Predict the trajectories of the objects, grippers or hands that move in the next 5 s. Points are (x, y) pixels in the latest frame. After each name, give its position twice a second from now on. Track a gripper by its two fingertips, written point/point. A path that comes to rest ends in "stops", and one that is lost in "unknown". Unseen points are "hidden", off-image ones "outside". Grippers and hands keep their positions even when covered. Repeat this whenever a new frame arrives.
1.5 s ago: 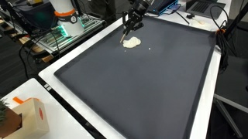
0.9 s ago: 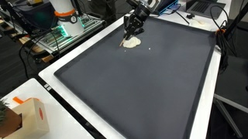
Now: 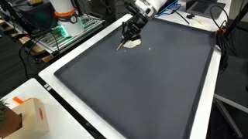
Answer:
thin wooden stick: (121, 45) (121, 45) (122, 45) (123, 45) (125, 45) (129, 43) (132, 39) (133, 37) (134, 35) (137, 31) (142, 25)
gripper: (122, 43)/(123, 44) (122, 43)/(124, 44) (123, 43)/(125, 44) (125, 42)/(126, 43) (127, 42)/(128, 43) (129, 40)/(131, 40) (134, 36)/(135, 37) (136, 34)/(136, 33) (134, 32)/(135, 31) (138, 30)/(139, 29) (142, 24)/(142, 23)

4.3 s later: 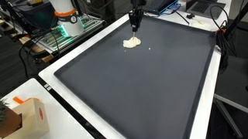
thin wooden stick: (134, 34) (140, 28) (142, 27) (141, 30) (140, 31) hidden hidden hidden hidden hidden hidden
gripper: (135, 32)/(135, 31) (141, 26)/(142, 25) (142, 25)/(142, 24) (141, 29)/(141, 27) (140, 33)/(140, 31) (139, 35)/(140, 33) (138, 35)/(139, 34) (138, 35)/(139, 33) (139, 34)/(139, 32) (140, 32)/(140, 30) (140, 27)/(141, 25)

